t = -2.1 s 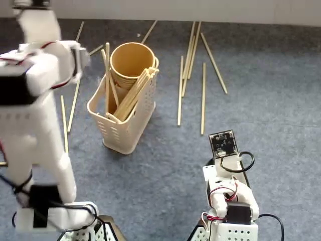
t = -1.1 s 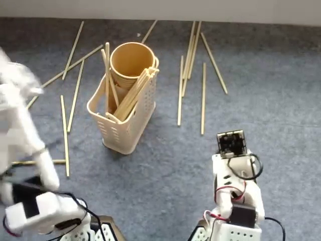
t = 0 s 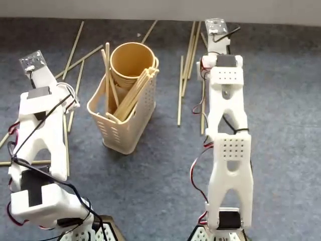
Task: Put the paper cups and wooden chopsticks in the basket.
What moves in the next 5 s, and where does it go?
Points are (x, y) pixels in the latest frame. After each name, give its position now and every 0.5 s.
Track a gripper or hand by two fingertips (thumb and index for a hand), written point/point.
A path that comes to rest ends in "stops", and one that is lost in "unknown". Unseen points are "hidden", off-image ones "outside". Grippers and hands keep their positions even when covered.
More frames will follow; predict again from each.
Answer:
wooden chopstick: (203, 98) hidden hidden hidden (244, 26) (183, 14) (141, 18) (133, 17) (126, 16) (173, 10) (263, 95)
wooden chopstick: (214, 63) hidden hidden (222, 62) (238, 59) hidden (238, 59) stops
right gripper: (205, 94)/(227, 92) (201, 109)/(216, 107) (206, 110)/(211, 110) (226, 92)/(231, 92) (239, 46)/(244, 46) (179, 23)/(186, 21) (139, 33)/(146, 30) (133, 32)/(139, 29) (127, 30)/(133, 28) (172, 32)/(179, 27) (251, 153)/(262, 149)

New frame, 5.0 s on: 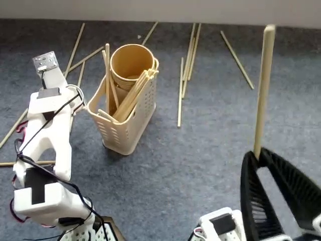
beige plastic basket: (124, 108) (124, 108) (124, 108) (124, 108) (124, 108) (132, 112) (128, 110) stops
stack of paper cups: (132, 68) (132, 68) (132, 68) (132, 68) (132, 68) (142, 72) (134, 71) stops
wooden chopstick: (263, 95) (172, 68) (147, 47) (123, 27) (96, 30) (110, 96) (103, 106) (99, 104) stops
right gripper: (251, 153)/(262, 149) (176, 99)/(182, 97) (148, 75)/(155, 73) (120, 51)/(127, 49) (98, 55)/(104, 54) (124, 41)/(151, 36) (189, 37)/(222, 37) (215, 67)/(248, 70) (188, 102)/(216, 101) (180, 115)/(201, 114) (177, 117)/(188, 116)

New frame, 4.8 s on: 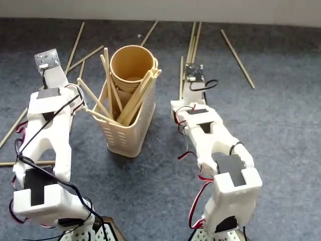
beige plastic basket: (127, 110) (127, 110) (127, 110) (127, 110) (127, 110) (129, 108) (130, 106) (131, 104) (127, 109) stops
stack of paper cups: (132, 70) (132, 70) (132, 70) (132, 70) (132, 70) (134, 68) (138, 65) (140, 63) (132, 69) stops
wooden chopstick: (99, 104) (99, 104) (99, 104) (99, 104) (99, 104) (101, 101) (104, 96) (106, 92) (97, 108) stops
wooden chopstick: (181, 91) (180, 91) (207, 47) (192, 33) (144, 46) (120, 55) (114, 59) (107, 62) (101, 86) stops
right gripper: (177, 117)/(192, 116) (177, 117)/(182, 117) (200, 77)/(205, 78) (182, 71)/(188, 70) (141, 92)/(147, 90) (123, 97)/(132, 93) (120, 90)/(134, 82) (117, 83)/(135, 73) (135, 76)/(156, 64) (216, 43)/(244, 41) (213, 67)/(238, 72)

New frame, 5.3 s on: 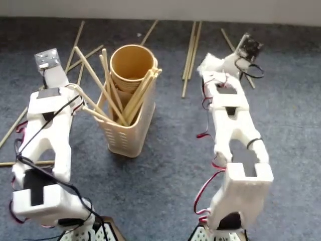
right gripper: (211, 82)/(234, 91) (222, 89)/(246, 100) (227, 83)/(249, 95) (229, 74)/(249, 87) (219, 75)/(237, 87) (205, 77)/(223, 89) (196, 84)/(217, 90) (193, 88)/(217, 88) (196, 89)/(219, 88) (197, 96)/(219, 92) (199, 102)/(220, 97)
hand on the right: outside outside outside (189, 240)/(210, 224) (177, 232)/(202, 215) (164, 222)/(192, 202) (166, 231)/(172, 207) (175, 240)/(160, 216) (206, 240)/(204, 227) outside outside

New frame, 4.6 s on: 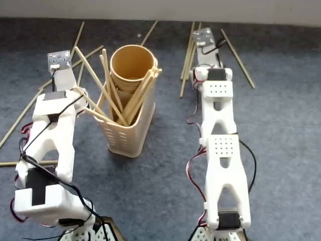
left gripper: (52, 117)/(74, 114) (52, 117)/(74, 114) (52, 117)/(74, 114) (52, 117)/(74, 114) (52, 117)/(74, 114) (52, 117)/(74, 114) (38, 111)/(60, 105) (13, 122)/(38, 118) (25, 124)/(52, 121) (38, 126)/(67, 124) (50, 128)/(81, 126)
right gripper: (197, 98)/(219, 94) (199, 103)/(221, 98) (189, 103)/(211, 97) (182, 105)/(209, 96) (175, 106)/(207, 96) (162, 114)/(192, 99) (170, 112)/(202, 99) (234, 134)/(271, 135) (231, 139)/(267, 141) (228, 144)/(263, 147) (225, 150)/(259, 153)

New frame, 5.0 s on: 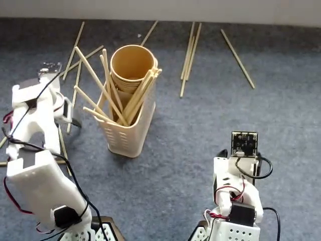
wooden chopstick: (61, 137) (62, 137) (62, 137) (64, 131) (53, 106) hidden hidden (121, 46) (115, 56) (106, 82) (104, 89)
wooden chopstick: (75, 96) (75, 96) (75, 96) (73, 94) (58, 73) hidden hidden hidden hidden (152, 41) (165, 42)
wooden chopstick: (73, 51) (73, 51) (73, 51) (73, 51) (64, 50) (61, 49) hidden hidden hidden hidden (61, 49)
wooden chopstick: (31, 162) (31, 162) (30, 162) (20, 162) (15, 162) (15, 162) (15, 162) (15, 162) (15, 162) (15, 162) hidden
left gripper: (50, 128)/(81, 126) (49, 129)/(79, 127) (48, 130)/(77, 128) (58, 123)/(72, 122) (51, 98)/(58, 97) (26, 49)/(34, 46) (67, 25)/(74, 24) (107, 20)/(114, 21) (114, 23)/(122, 24) (105, 22)/(123, 24) (23, 38)/(46, 33)

